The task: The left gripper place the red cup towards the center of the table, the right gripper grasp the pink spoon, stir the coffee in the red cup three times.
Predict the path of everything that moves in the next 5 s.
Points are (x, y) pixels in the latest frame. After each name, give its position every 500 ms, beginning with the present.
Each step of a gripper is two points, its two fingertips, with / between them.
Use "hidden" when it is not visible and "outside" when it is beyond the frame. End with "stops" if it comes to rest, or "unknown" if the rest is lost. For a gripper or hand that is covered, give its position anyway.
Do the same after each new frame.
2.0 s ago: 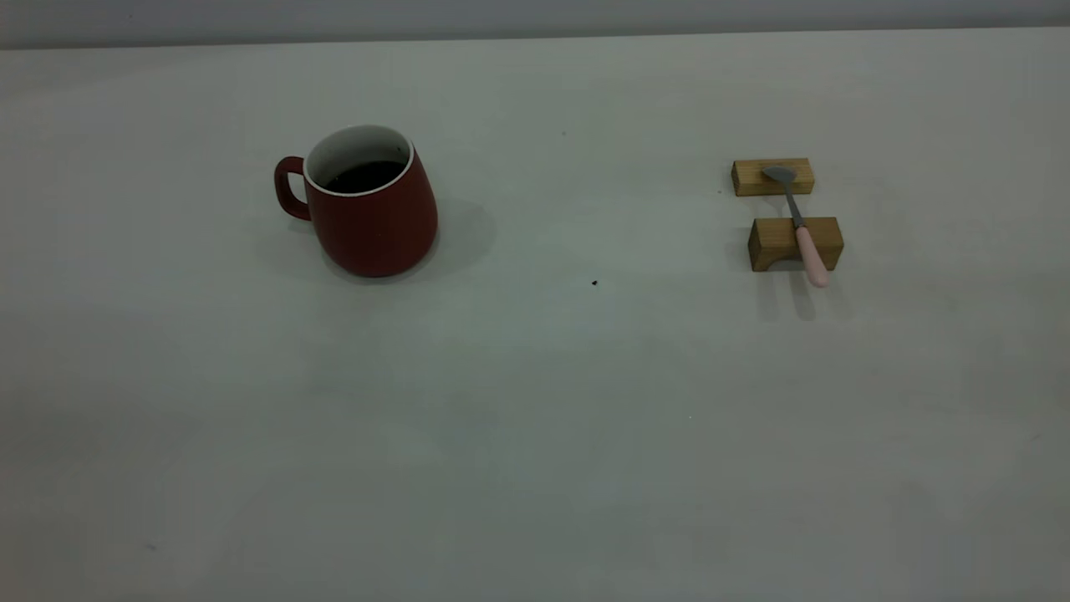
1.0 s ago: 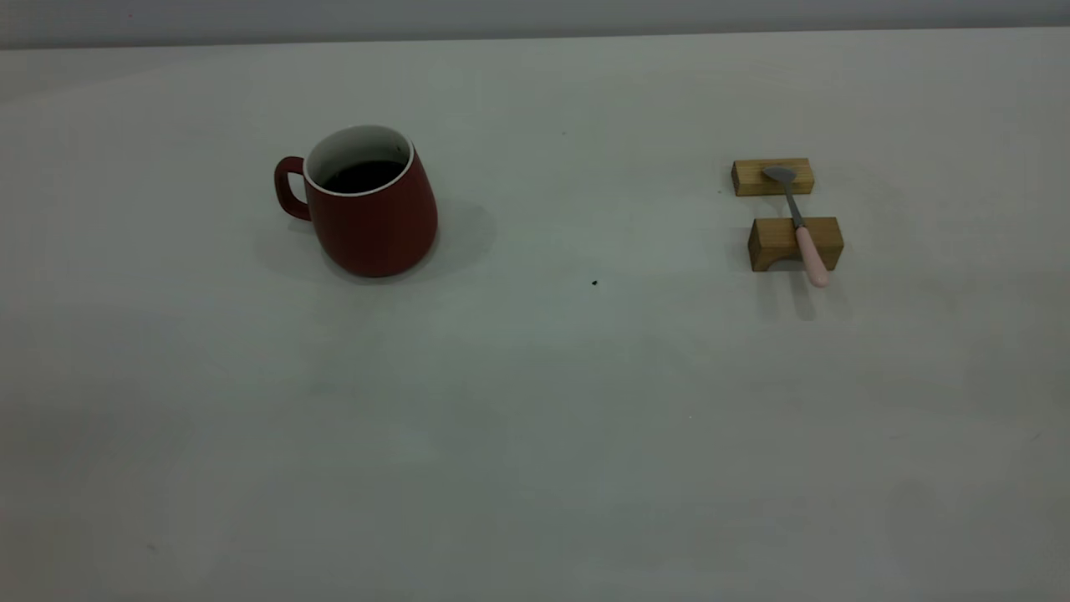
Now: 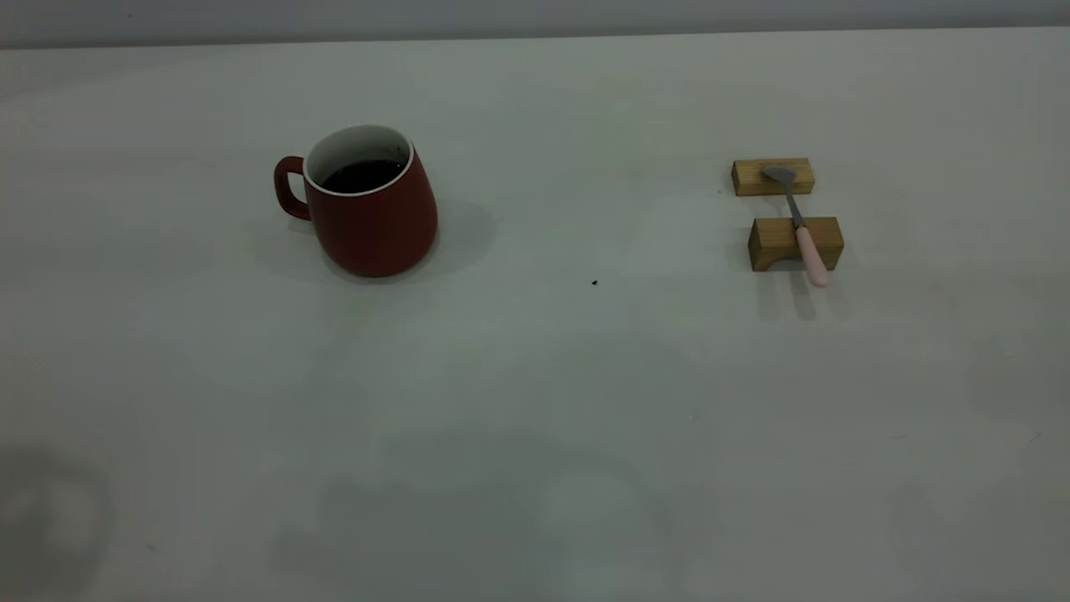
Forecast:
red cup: (364, 201) (364, 201) (364, 201) (364, 201) (368, 200) (381, 197) (471, 196) (536, 194) stops
robot's left gripper: outside outside (78, 74)/(107, 97) (198, 126)/(216, 146) (278, 132)/(293, 181) (310, 143)/(318, 189) (401, 161)/(409, 206) (470, 154)/(482, 202) (426, 138)/(439, 183) outside outside

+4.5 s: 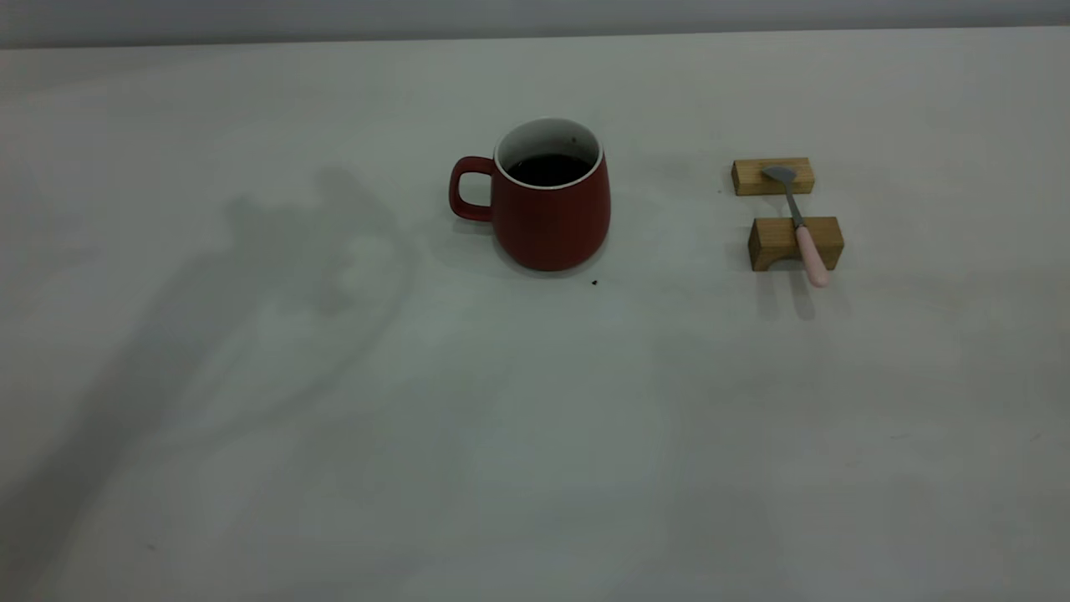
robot's right gripper: outside outside outside outside outside outside outside (925, 151)/(1013, 161) (793, 210)/(864, 212) (781, 246)/(848, 248) (773, 282)/(839, 285)

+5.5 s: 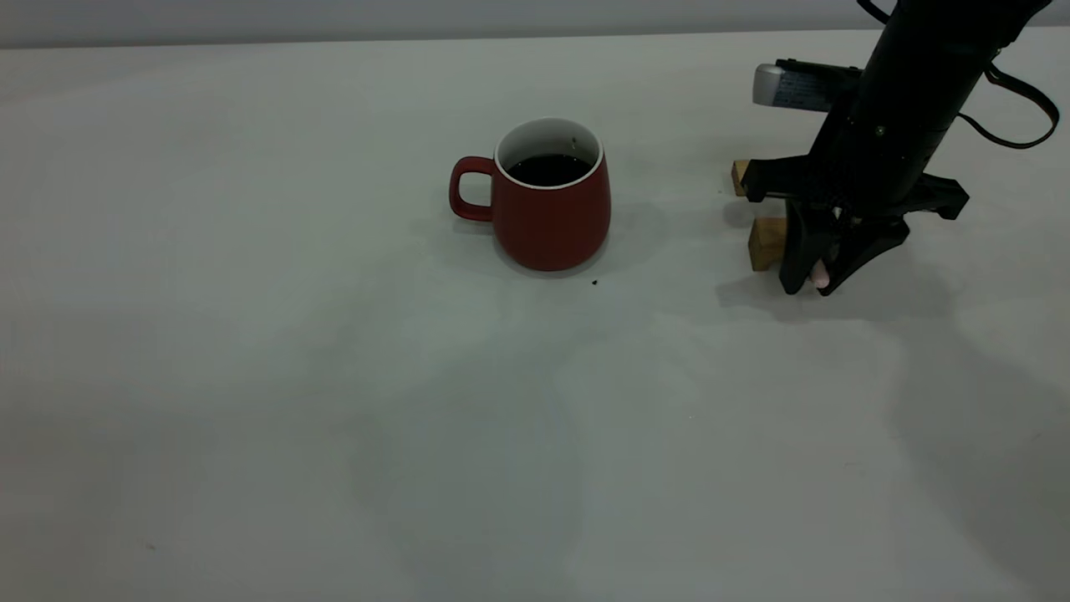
pink-handled spoon: (799, 227) (777, 118) (535, 77) (486, 19) (527, 60) (581, 99) (573, 135) (566, 112) (543, 138) (562, 125) (572, 121)
robot's right gripper: (789, 281)/(821, 283) (797, 196)/(814, 198) (504, 105)/(520, 123) outside outside (548, 24)/(547, 38) (524, 79)/(522, 93) (523, 39)/(522, 53) (538, 83)/(536, 96) (525, 57)/(524, 70) (538, 86)/(537, 99)

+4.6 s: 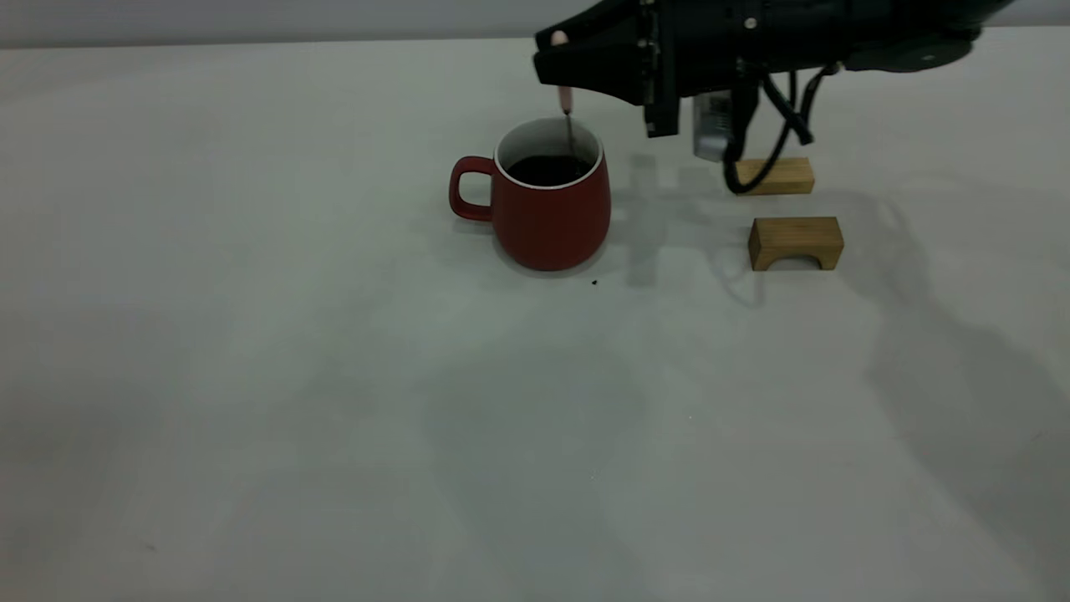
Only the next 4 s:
pink-handled spoon: (568, 119) (572, 122) (576, 125) (574, 145) (557, 177) (540, 189) stops
robot's right gripper: (543, 53)/(541, 67) (515, 86)/(513, 99) (546, 52)/(544, 65) (553, 89)/(551, 103) (532, 86)/(555, 161) (777, 82)/(860, 98) outside outside outside

